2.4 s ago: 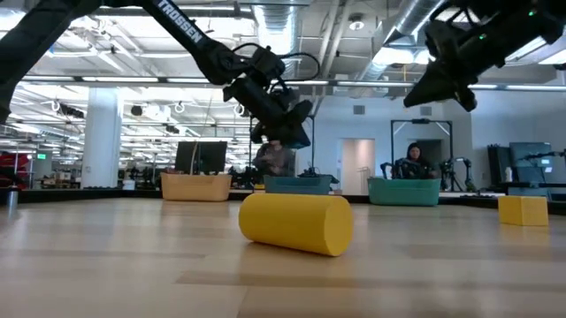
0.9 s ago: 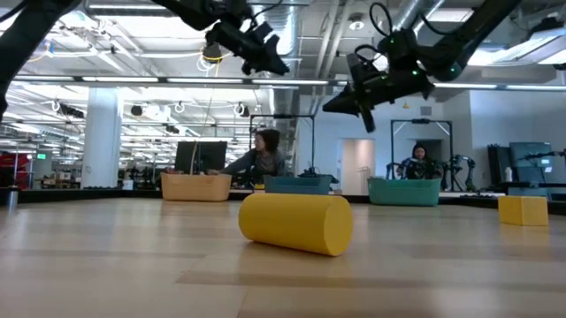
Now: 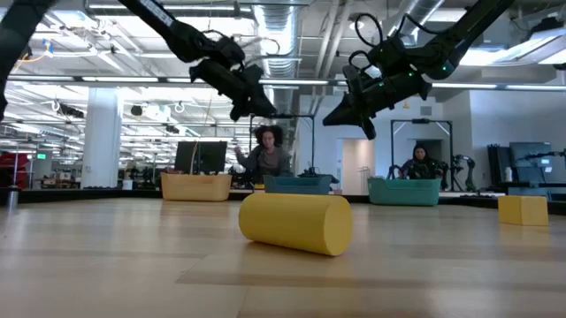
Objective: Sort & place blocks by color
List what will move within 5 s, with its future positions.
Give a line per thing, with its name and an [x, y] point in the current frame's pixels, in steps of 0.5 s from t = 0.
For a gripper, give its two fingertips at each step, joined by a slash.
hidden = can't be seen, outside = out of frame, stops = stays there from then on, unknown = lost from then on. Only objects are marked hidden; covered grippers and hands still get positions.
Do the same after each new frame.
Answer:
robot's left gripper: [273, 118]/[276, 113] [250, 95]/[254, 91] [229, 88]/[235, 80] [231, 59]/[237, 46] [230, 29]/[235, 15] [232, 45]/[238, 36] [238, 30]/[243, 21] [231, 37]/[235, 26] [186, 99]/[191, 87] [37, 135]/[12, 113] [9, 151]/outside
robot's right gripper: [324, 122]/[325, 122] [316, 131]/[316, 131] [308, 91]/[308, 91] [299, 53]/[299, 53] [313, 15]/[313, 15] [337, 36]/[337, 37] [349, 27]/[349, 27] [358, 12]/[358, 12] [351, 43]/[351, 44] [328, 59]/[328, 60] [262, 41]/[262, 41]

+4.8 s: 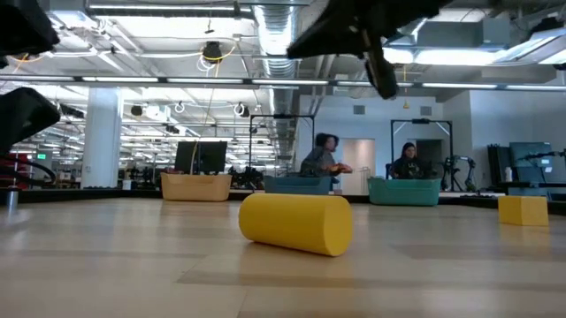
blue block: hidden hidden hidden [11, 214] [235, 146] [276, 147] hidden hidden hidden hidden hidden
robot's left gripper: outside outside outside [11, 227]/outside [238, 154]/[242, 149] [274, 153]/[281, 150] [280, 175]/[288, 171] [277, 170]/[290, 163] [286, 114]/[295, 110] [278, 92]/[283, 89] [298, 96]/[300, 92]
robot's right gripper: [288, 54]/[288, 54] [261, 42]/[262, 42] [268, 52]/[268, 53] [301, 64]/[302, 64] [387, 87]/[387, 88] [379, 123]/[379, 123] [377, 129]/[377, 129] [378, 129]/[378, 129] [386, 138]/[386, 138] [389, 143]/[389, 143] [399, 149]/[399, 150]

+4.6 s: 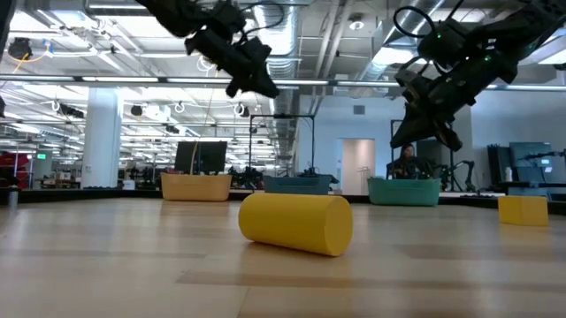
yellow cube: [523, 210] [523, 210] [523, 210] [523, 210] [523, 210] [523, 210] [522, 210] [520, 210] [490, 181] [399, 56] [369, 5]
robot's left gripper: [275, 96]/[279, 94] [308, 94]/[310, 89] [308, 81]/[321, 64] [279, 102]/[293, 83] [251, 124]/[261, 109] [259, 121]/[269, 106] [272, 113]/[286, 96] [272, 113]/[286, 96] [312, 74]/[328, 56] [343, 3]/outside outside
robot's right gripper: [390, 144]/[390, 144] [409, 153]/[409, 154] [470, 171]/[469, 175] [508, 182]/[505, 187] outside [558, 186]/[536, 185] [539, 205]/[505, 199] [528, 208]/[501, 206] [490, 197]/[482, 200] [398, 52]/[396, 71] outside/[365, 17]

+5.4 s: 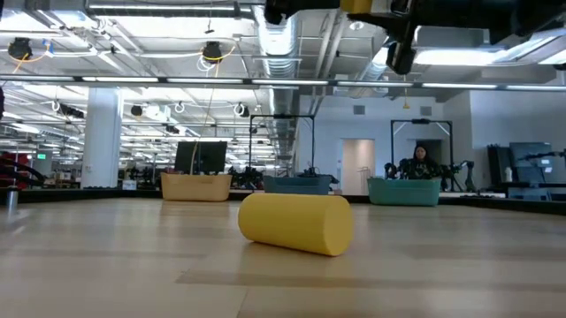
yellow cube: [356, 2] [345, 0] hidden [333, 73] [371, 132] [388, 160] hidden hidden hidden hidden hidden
robot's left gripper: [339, 3]/outside [340, 3]/outside [344, 10]/[349, 5] [331, 80]/[338, 75] [374, 139]/[380, 134] [389, 167]/[398, 159] [390, 131]/[398, 121] [369, 73]/[375, 67] [371, 75]/[374, 73] [327, 80]/[330, 78] [375, 78]/[386, 68]
robot's right gripper: outside/[350, 11] outside/[336, 8] outside [358, 22]/[358, 48] [377, 44]/[381, 61] [386, 53]/[392, 68] [405, 67]/[412, 83] [493, 130]/[504, 143] outside/[564, 153] outside outside

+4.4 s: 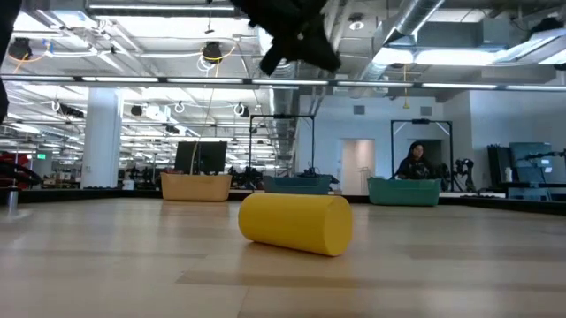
long yellow block: hidden hidden hidden hidden hidden hidden hidden [516, 190] [419, 132] [402, 82] [410, 34]
robot's left gripper: [335, 70]/[339, 67] [367, 78]/[375, 71] [368, 83]/[387, 68] [365, 86]/[384, 71] [368, 86]/[387, 67] [371, 86]/[391, 64] [372, 84]/[392, 62] [377, 64]/[386, 48] [373, 51]/[373, 33] [385, 37]/[384, 16] [389, 21]/outside
robot's right gripper: outside outside outside outside outside outside outside [564, 207]/[560, 212] [433, 137]/[441, 147] [414, 88]/[421, 97] [425, 43]/[427, 52]

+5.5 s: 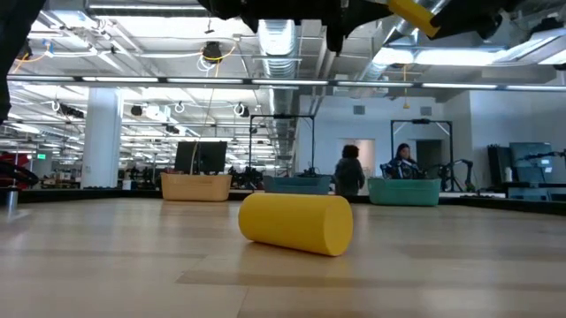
long yellow block: [413, 15] [408, 20] [402, 25] [395, 29] [389, 32] [366, 73] [386, 105] [394, 127] [392, 138] [389, 146] [386, 153]
robot's left gripper: [395, 8]/outside [397, 4]/outside [387, 20]/[393, 2] [386, 19]/[390, 5] [379, 26]/[381, 21] [359, 65]/[361, 61] [379, 104]/[383, 101] [392, 120]/[396, 117] [386, 129]/[390, 126] [383, 142]/[387, 139] [376, 146]/[380, 144]
robot's right gripper: [431, 25]/[430, 33] [425, 32]/[424, 39] [415, 34]/[415, 41] [411, 38]/[412, 45] [403, 37]/[404, 44] [394, 44]/[406, 59] [393, 48]/[405, 64] [400, 57]/[411, 70] [382, 41]/[391, 57] [397, 67]/[406, 79] [396, 64]/[404, 75]

